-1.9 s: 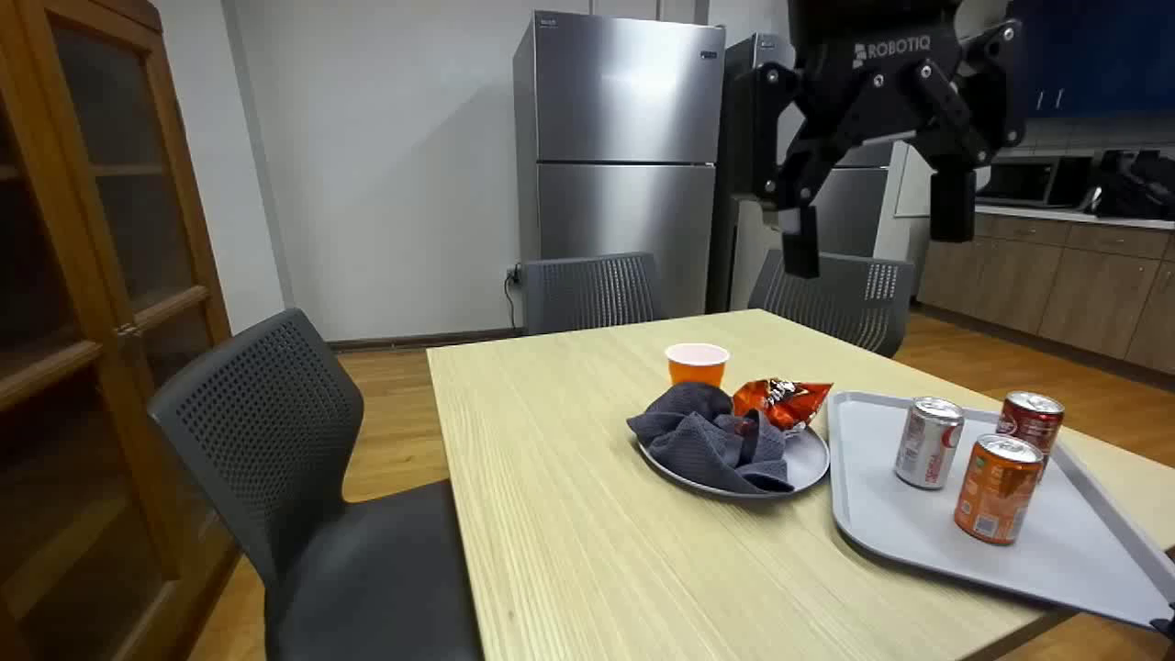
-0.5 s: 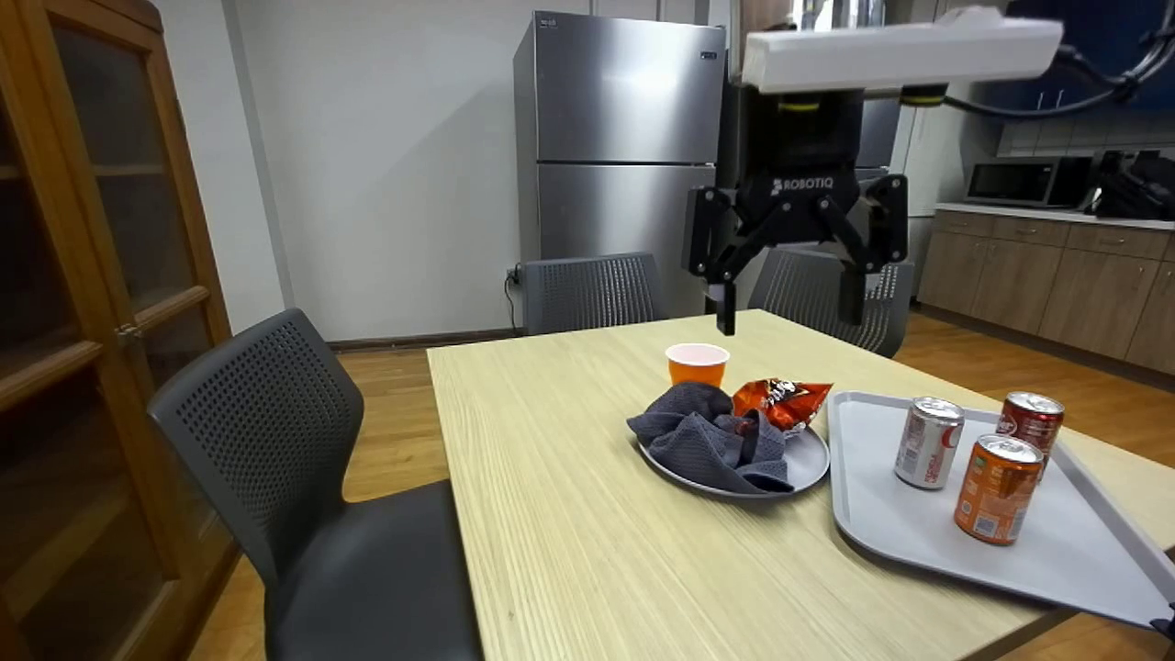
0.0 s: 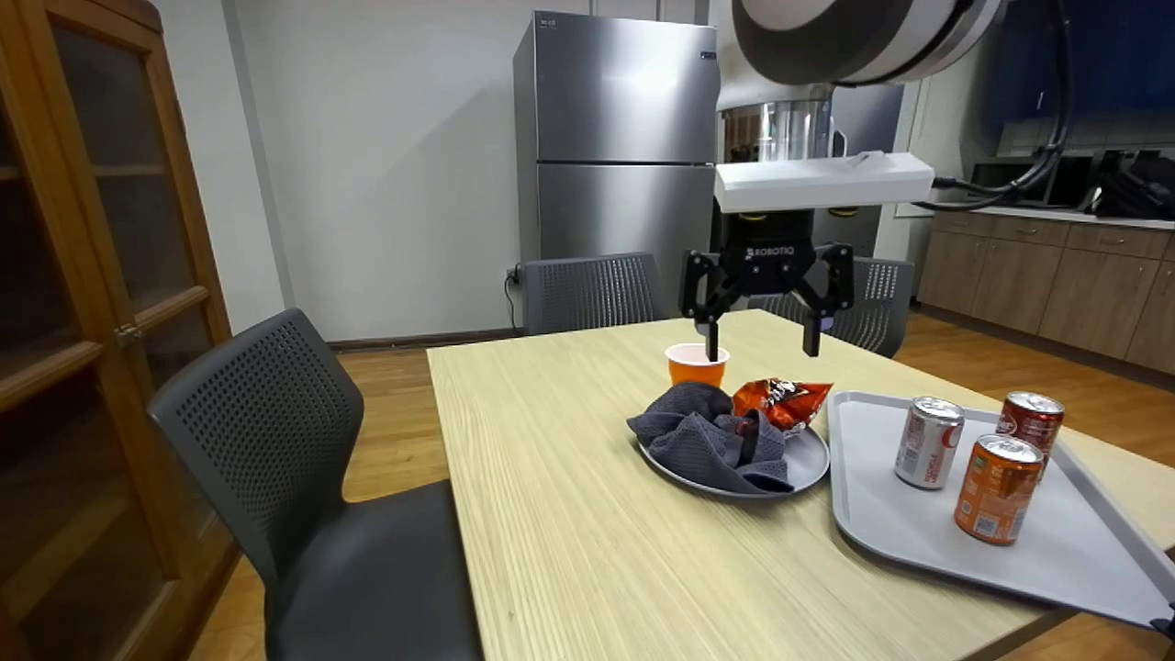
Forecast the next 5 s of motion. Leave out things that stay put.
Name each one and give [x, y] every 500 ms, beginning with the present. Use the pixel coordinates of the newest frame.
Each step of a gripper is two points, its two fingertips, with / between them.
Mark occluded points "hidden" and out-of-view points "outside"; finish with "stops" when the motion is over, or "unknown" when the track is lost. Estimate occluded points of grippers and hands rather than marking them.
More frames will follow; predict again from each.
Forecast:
gripper: [805, 351]/[716, 358] [786, 361]/[709, 367] [771, 374]/[701, 381] [768, 373]/[699, 380] [771, 408]/[703, 416] [760, 424]/[695, 433] [768, 441]/[704, 452] [770, 444]/[707, 456] [759, 449]/[715, 458] [739, 455]/[728, 457] [736, 457]/[728, 458]

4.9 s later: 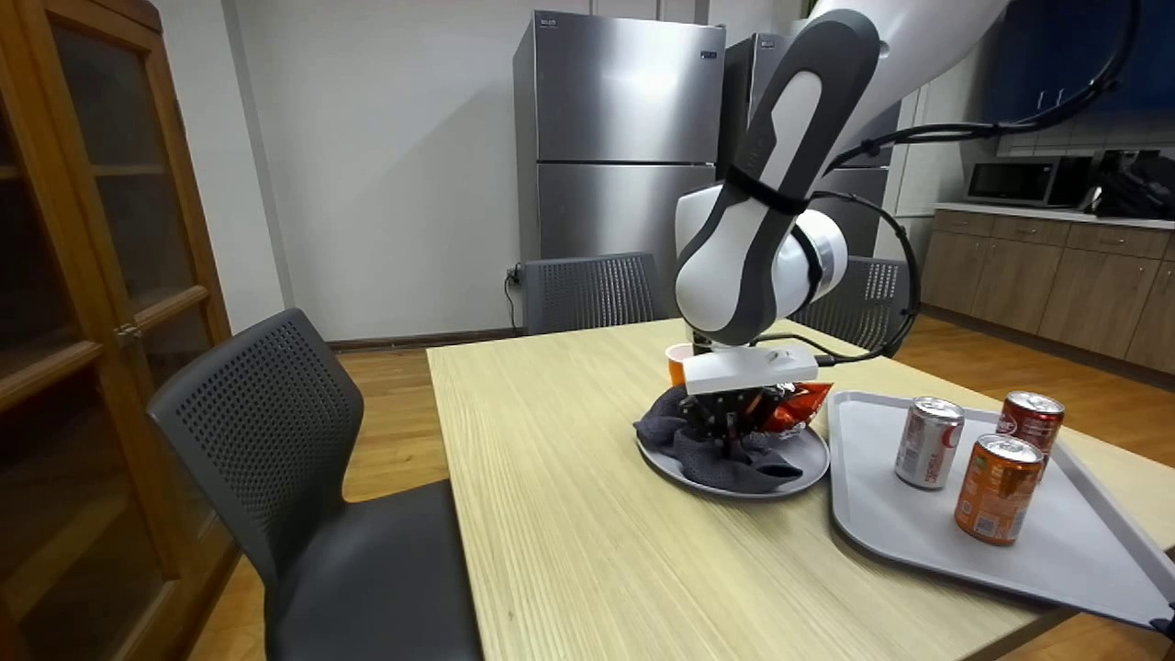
dark grey towel: [714, 444] [716, 440] [712, 434] [690, 443] [659, 486] [638, 533] [641, 552] [644, 572] [646, 584] stops
small red wrapped item: [729, 426] [731, 415] [723, 404] [696, 410] [669, 445] [657, 480] [674, 514] [691, 547] [704, 570] stops
gripper: [737, 456]/[729, 458] [738, 446]/[729, 447] [732, 423]/[723, 424] [705, 423]/[695, 424] [670, 465]/[659, 467] [660, 518]/[648, 520] [674, 565]/[662, 568] [697, 550]/[643, 569] [718, 471]/[633, 492] [747, 403]/[666, 409] [760, 385]/[682, 386]

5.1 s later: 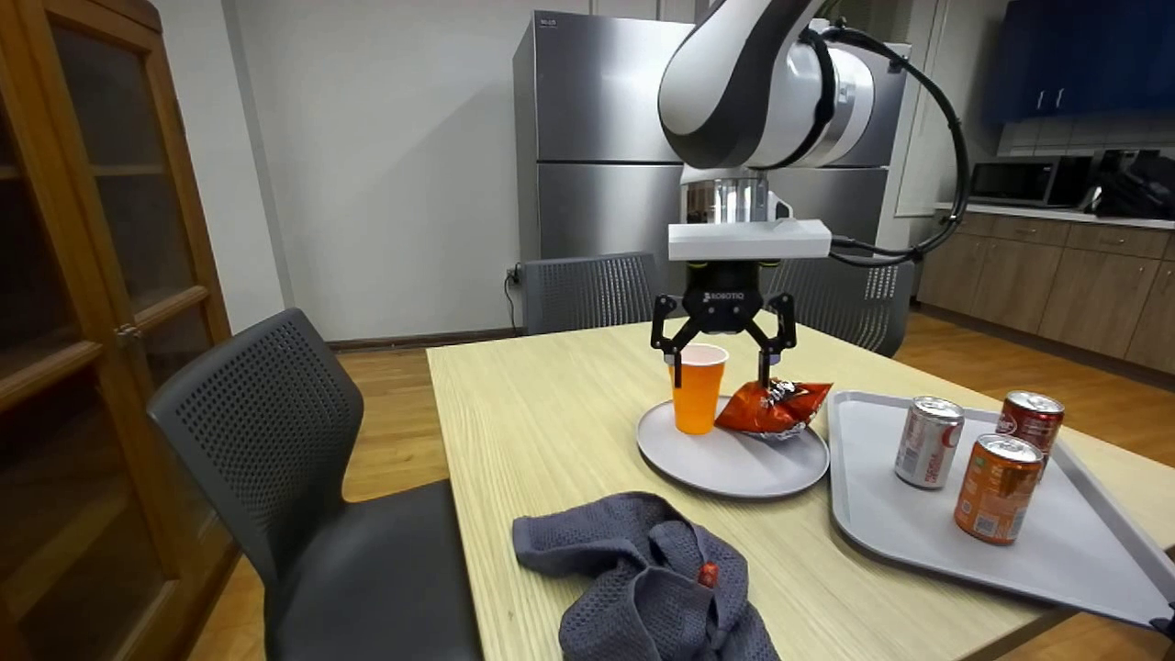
orange plastic cup: [696, 387] [696, 387] [696, 387] [696, 387] [696, 387] [696, 387] [696, 387] [691, 382] [676, 366] [649, 363] [612, 385]
small red wrapped item: [709, 575] [709, 575] [712, 582] [725, 617] hidden hidden hidden hidden hidden hidden hidden
gripper: [760, 385]/[682, 386] [762, 385]/[685, 387] [768, 359]/[696, 357] [763, 342]/[696, 338] [756, 352]/[693, 346] [751, 368]/[690, 361] [742, 379]/[696, 373] [725, 379]/[714, 378] [712, 361]/[710, 361] [681, 351]/[678, 350] [636, 376]/[633, 376]

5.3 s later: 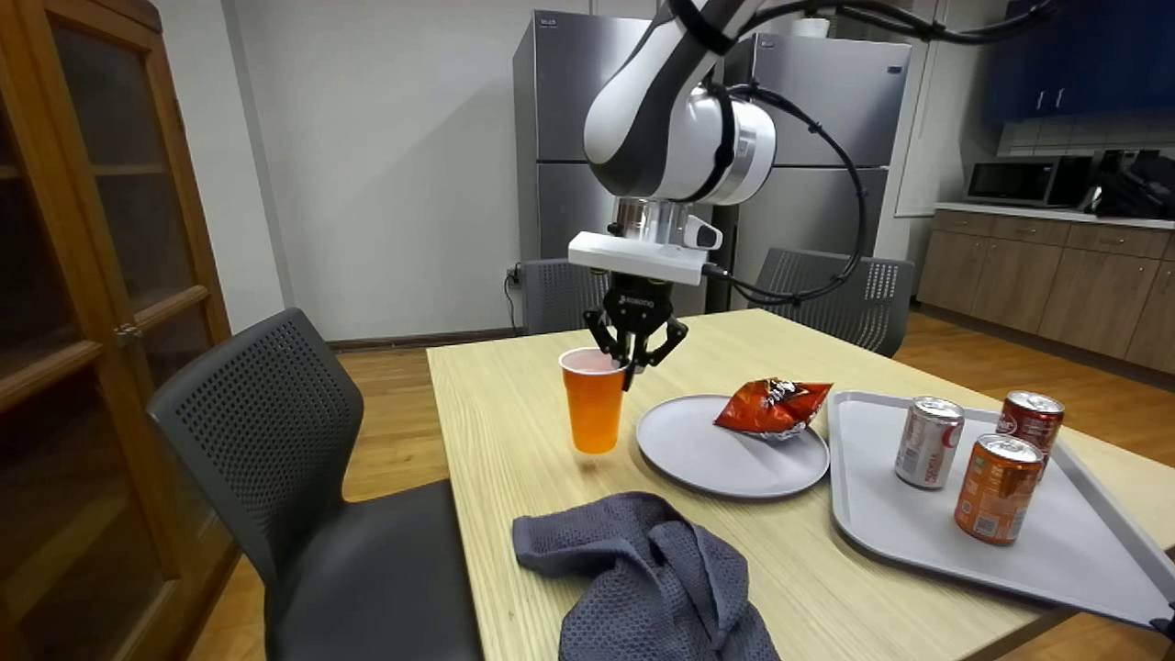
orange plastic cup: [593, 398] [591, 413] [590, 427] stops
gripper: [627, 389]/[624, 389] [624, 401]/[620, 401] [624, 418]/[621, 417] [629, 425]/[618, 423] [652, 421]/[601, 414] [670, 389]/[600, 381] [710, 358]/[640, 357] [749, 348]/[686, 355] [779, 344]/[725, 356] stops

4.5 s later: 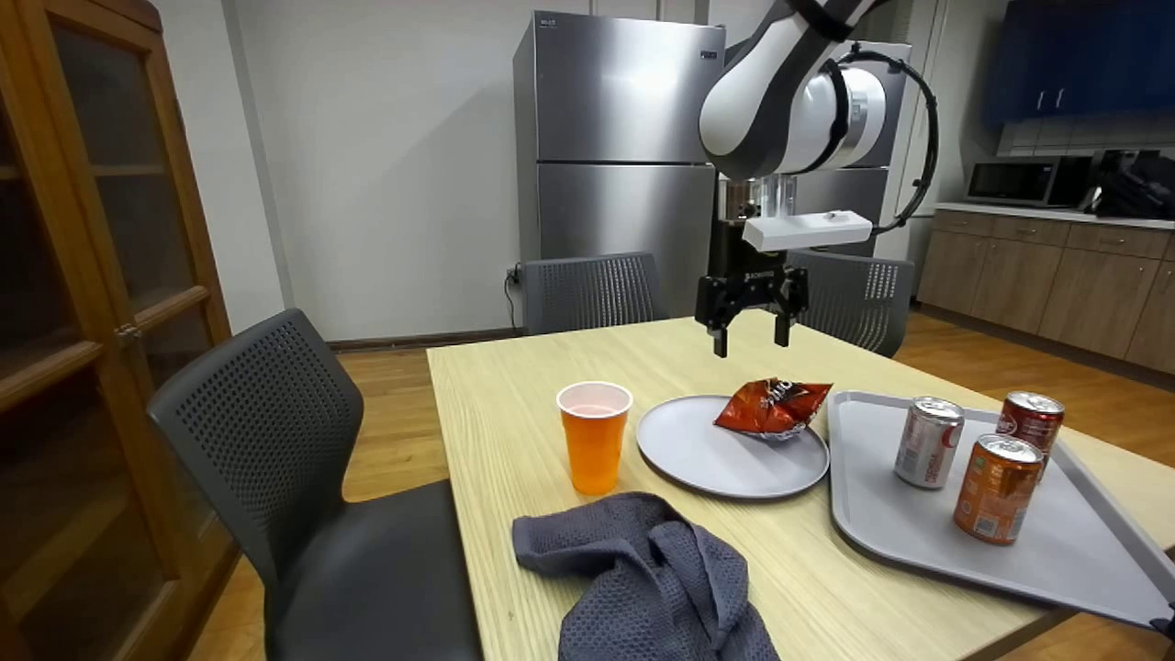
gripper: [778, 344]/[724, 356] [778, 346]/[725, 358] [777, 348]/[730, 362] [774, 356]/[731, 371] [772, 365]/[732, 381] [777, 371]/[737, 389] [778, 377]/[739, 395] [778, 380]/[740, 397] [769, 391]/[753, 399] [762, 395]/[761, 395] [763, 374]/[763, 375]

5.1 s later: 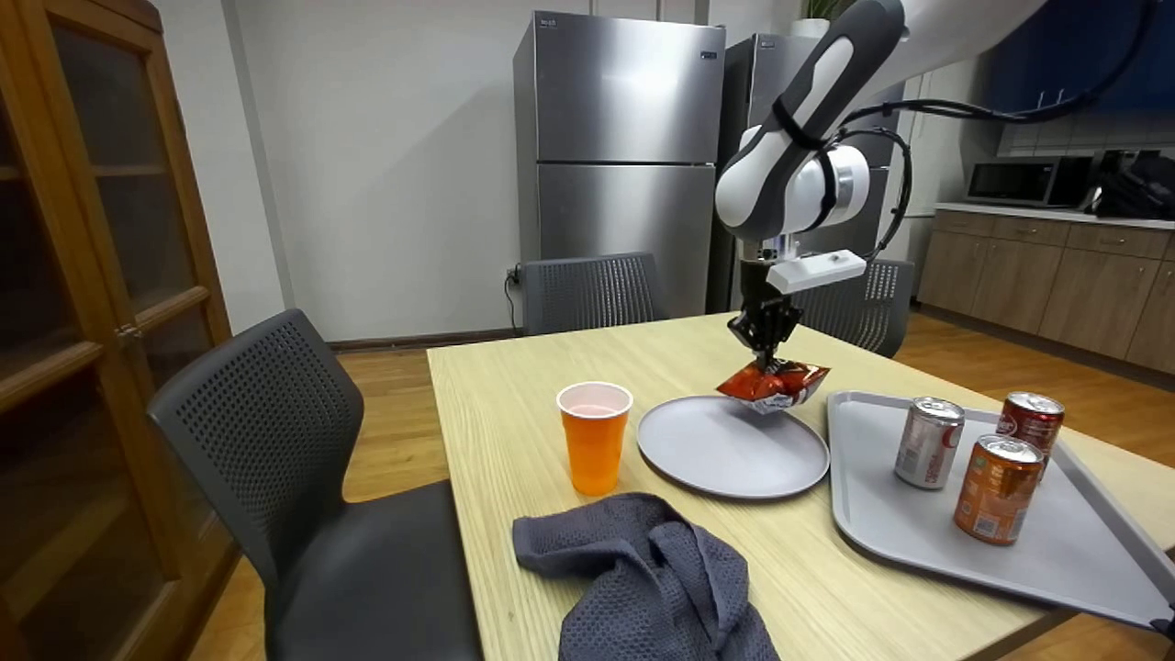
red chip bag: [773, 384] [788, 359] [789, 360] [782, 369] [782, 375] stops
gripper: [765, 369]/[765, 369] [782, 341]/[781, 342] [785, 345]/[785, 345] [779, 356]/[779, 356] [779, 359]/[779, 359] [785, 361]/[775, 362] [798, 345]/[760, 347] [805, 312]/[756, 312] [806, 310]/[757, 311] [806, 310]/[757, 310] [818, 287]/[769, 287]

